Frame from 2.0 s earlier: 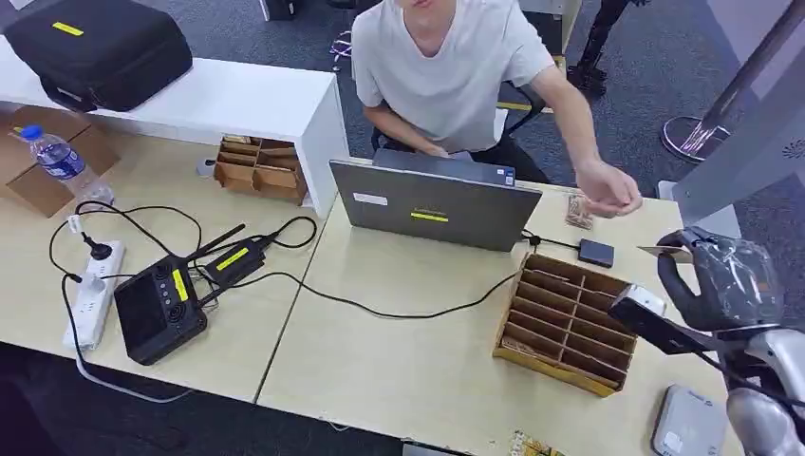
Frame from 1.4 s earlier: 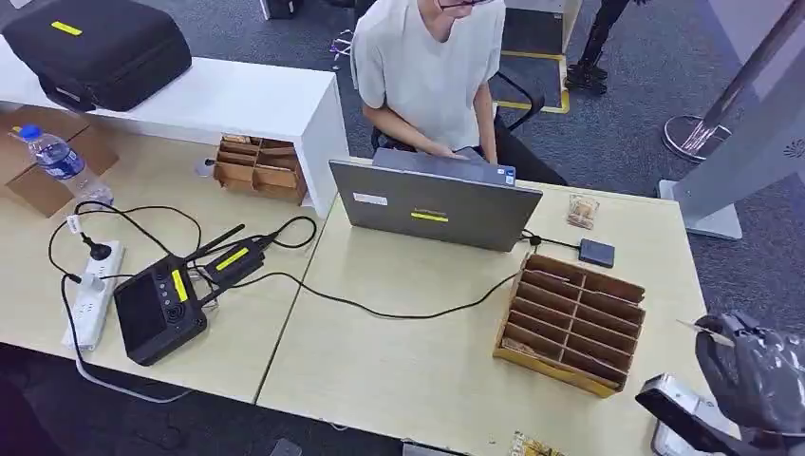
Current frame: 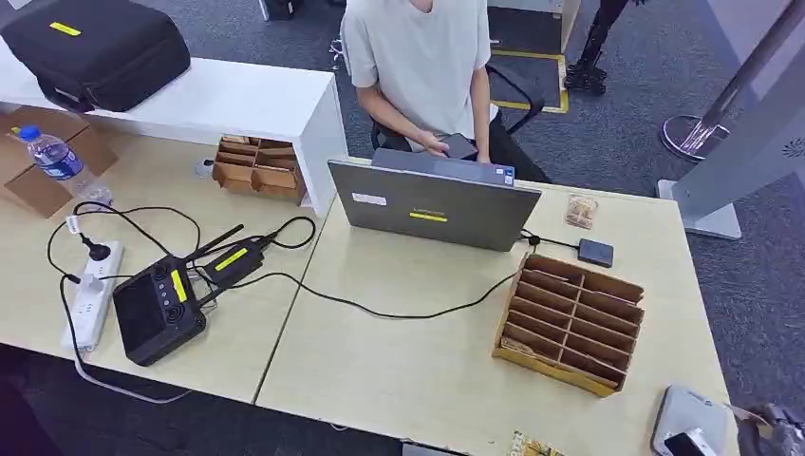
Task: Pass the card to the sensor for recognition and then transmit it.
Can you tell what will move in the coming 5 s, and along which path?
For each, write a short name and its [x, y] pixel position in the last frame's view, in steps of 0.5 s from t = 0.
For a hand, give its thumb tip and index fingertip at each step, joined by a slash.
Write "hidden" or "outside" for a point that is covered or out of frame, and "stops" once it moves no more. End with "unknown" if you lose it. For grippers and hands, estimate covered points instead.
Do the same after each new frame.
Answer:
tan printed card: [745, 413] [759, 440] [748, 453] [755, 440] [782, 396] hidden hidden [690, 75] [595, 89] hidden hidden
robot hand: [750, 422]/[751, 408] [769, 447]/[772, 435] [761, 454]/[763, 449] [768, 446]/[771, 436] [796, 408]/[803, 393] outside outside [689, 84]/[694, 57] [595, 98]/[596, 72] [598, 115]/[594, 66] [596, 135]/[591, 73]
human hand on the left: [448, 147]/[449, 157] [447, 147]/[449, 157] [447, 147]/[448, 157] [449, 146]/[448, 157] [449, 146]/[447, 157] [450, 143]/[445, 157] [444, 147]/[439, 157] [439, 152]/[433, 158] stops
human hand on the right: [477, 159]/[482, 169] [477, 159]/[482, 169] [478, 159]/[483, 169] [478, 159]/[483, 169] [478, 159]/[483, 169] [477, 159]/[483, 169] [490, 163]/[499, 172] [528, 150]/[542, 150] [571, 105]/[587, 86] [569, 141]/[602, 124] [593, 173]/[614, 171]

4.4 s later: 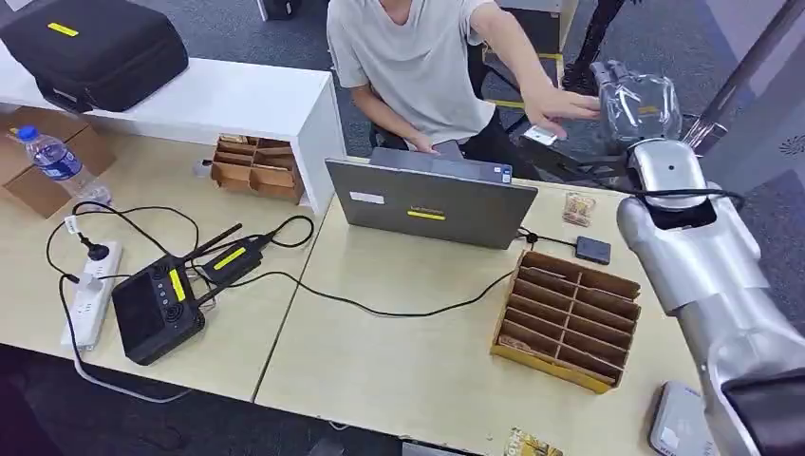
tan printed card: hidden hidden [620, 205] [619, 183] [608, 189] [597, 197] [585, 210] stops
robot hand: [599, 111]/[595, 64] [596, 131]/[592, 72] [594, 151]/[589, 79] [665, 278]/[678, 186] [675, 360]/[686, 288] [655, 402]/[668, 327] [613, 439]/[625, 361] [580, 449]/[586, 378] [567, 431]/[571, 351] [571, 405]/[579, 322] [583, 392]/[600, 312]
human hand on the right: [565, 135]/[600, 115] [588, 167]/[612, 162] [611, 199]/[624, 209] [616, 174]/[626, 193] [597, 183]/[625, 199] [584, 199]/[612, 206] [568, 215]/[600, 223] [566, 215]/[596, 227] [566, 213]/[591, 228] [567, 212]/[586, 227] [567, 213]/[584, 225]

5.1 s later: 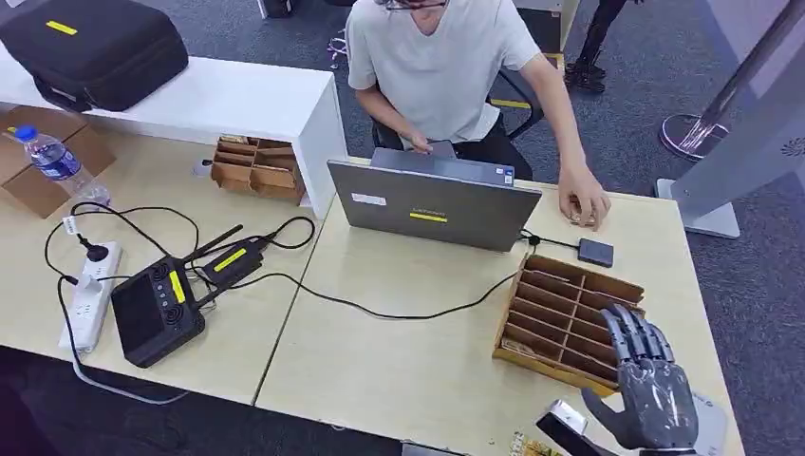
brown divided card organizer: [570, 324] [570, 324] [570, 324] [570, 324] [570, 324] [570, 324] [570, 324] [570, 333] [571, 340] stops
robot hand: [585, 391]/[604, 311] [611, 393]/[642, 317] [605, 402]/[638, 328] [600, 405]/[632, 331] [595, 407]/[628, 334] [587, 404]/[620, 333] [584, 397]/[611, 338] [589, 390]/[600, 353] [593, 383]/[590, 365] [598, 360]/[592, 344] [626, 272]/[617, 258]
human hand on the left: [431, 149]/[425, 156] [430, 151]/[425, 156] [433, 150]/[426, 156] [434, 150]/[426, 156] [431, 150]/[425, 156] [434, 149]/[428, 156] [434, 147]/[429, 156] [446, 148]/[441, 157] [455, 148]/[451, 157] stops
human hand on the right: [567, 213]/[584, 224] [562, 101]/[579, 97] outside outside outside outside outside outside outside outside outside

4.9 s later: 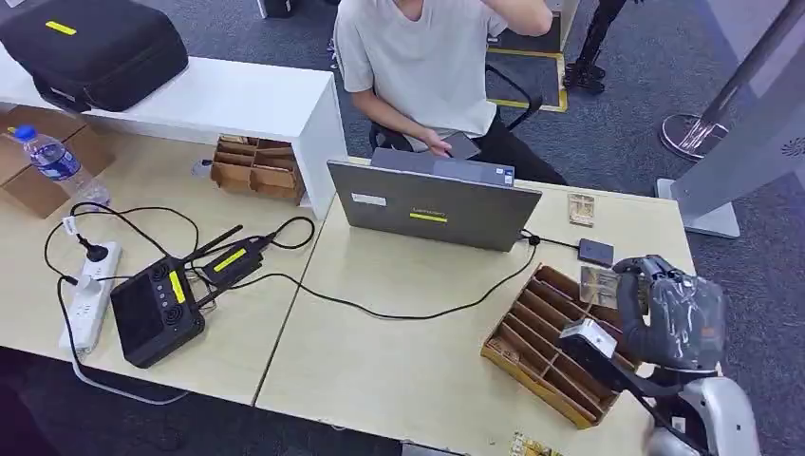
tan printed card: [606, 288] [611, 253] [609, 208] [603, 156] [594, 126] [582, 128] [581, 152] [582, 182] [583, 206] stops
robot hand: [625, 280]/[616, 266] [630, 242]/[620, 229] [624, 198]/[616, 182] [611, 150]/[607, 128] [602, 123]/[599, 98] [596, 130]/[594, 102] [597, 137]/[596, 96] [600, 145]/[601, 87] [602, 151]/[605, 79] stops
human hand on the right: outside outside outside outside [563, 125]/[586, 123] [566, 115]/[585, 111] [570, 134]/[587, 134] [573, 160]/[589, 165] [567, 179]/[582, 188] [520, 166]/[537, 179] [473, 153]/[492, 169]

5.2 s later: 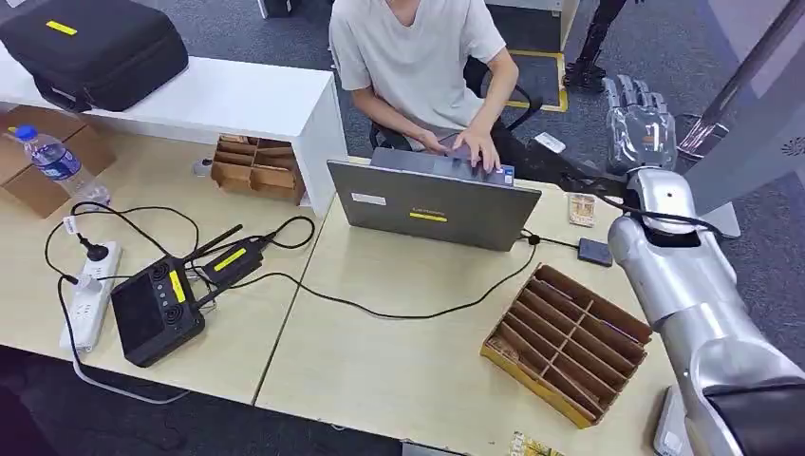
human hand on the right: [454, 147]/[474, 165] [447, 151]/[466, 171] [447, 152]/[463, 171] [448, 152]/[465, 171] [451, 150]/[468, 169] [432, 137]/[443, 154] [396, 115]/[400, 129] [361, 93]/[357, 103] [353, 88]/[348, 98] stops

